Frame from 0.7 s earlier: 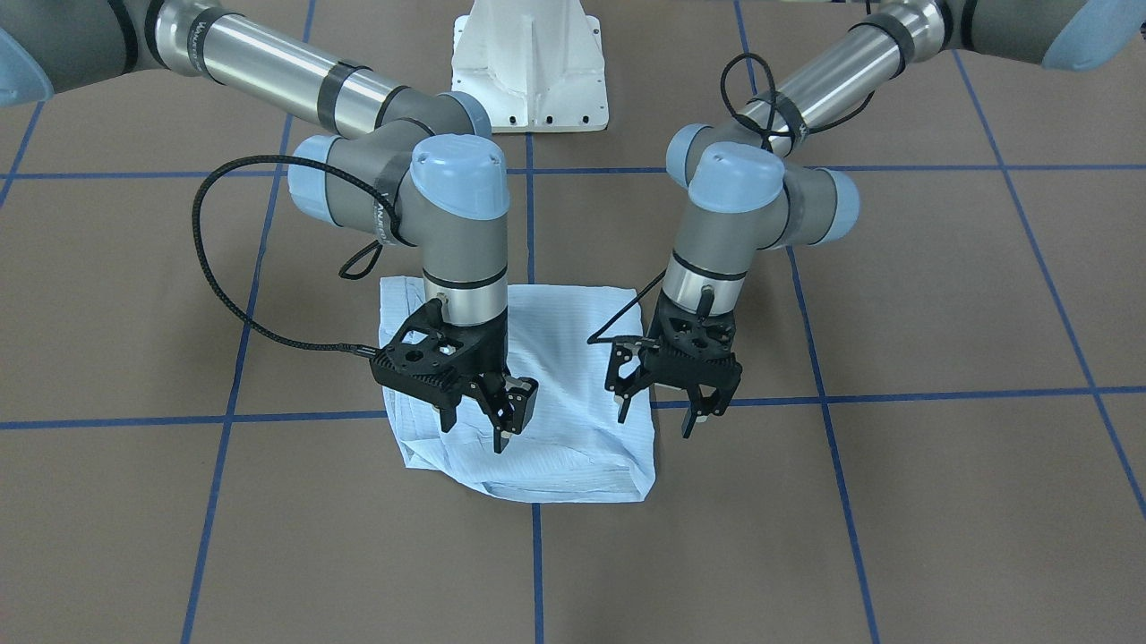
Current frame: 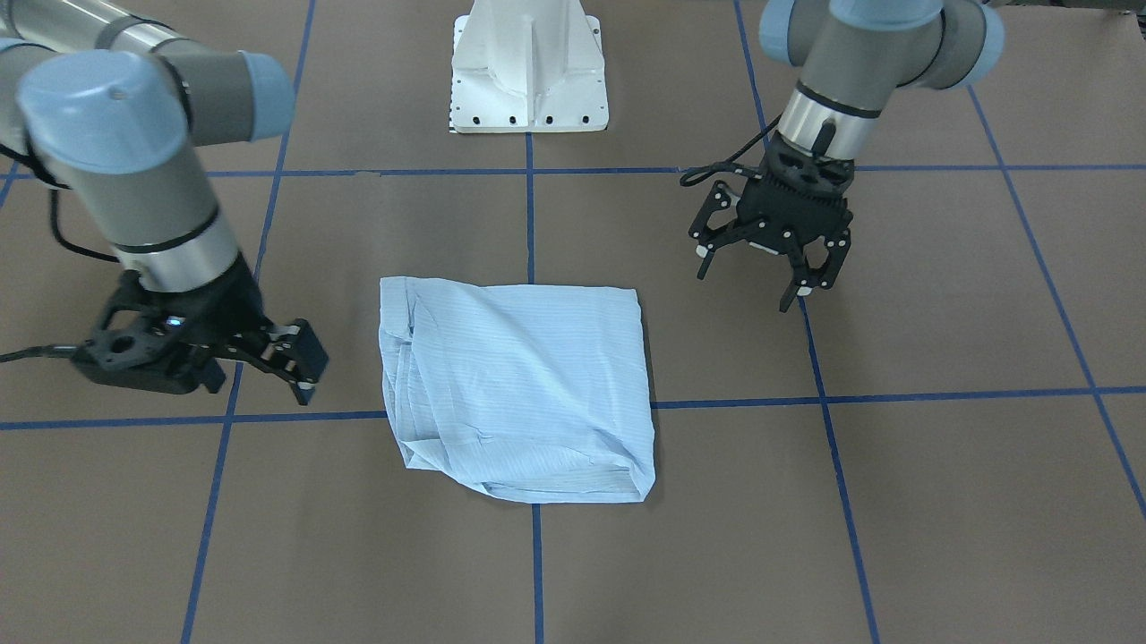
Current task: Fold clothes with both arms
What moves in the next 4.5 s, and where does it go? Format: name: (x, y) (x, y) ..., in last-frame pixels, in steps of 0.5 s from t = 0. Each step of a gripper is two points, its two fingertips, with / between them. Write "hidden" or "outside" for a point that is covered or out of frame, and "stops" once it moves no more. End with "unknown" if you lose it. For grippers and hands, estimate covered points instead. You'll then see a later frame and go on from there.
robot's left gripper: (778, 311)/(704, 281) (960, 277)/(875, 241) outside/(1066, 216) outside/(1135, 222) outside outside outside outside/(1137, 161) stops
robot's right gripper: (312, 399)/(230, 387) outside outside outside outside outside outside outside stops

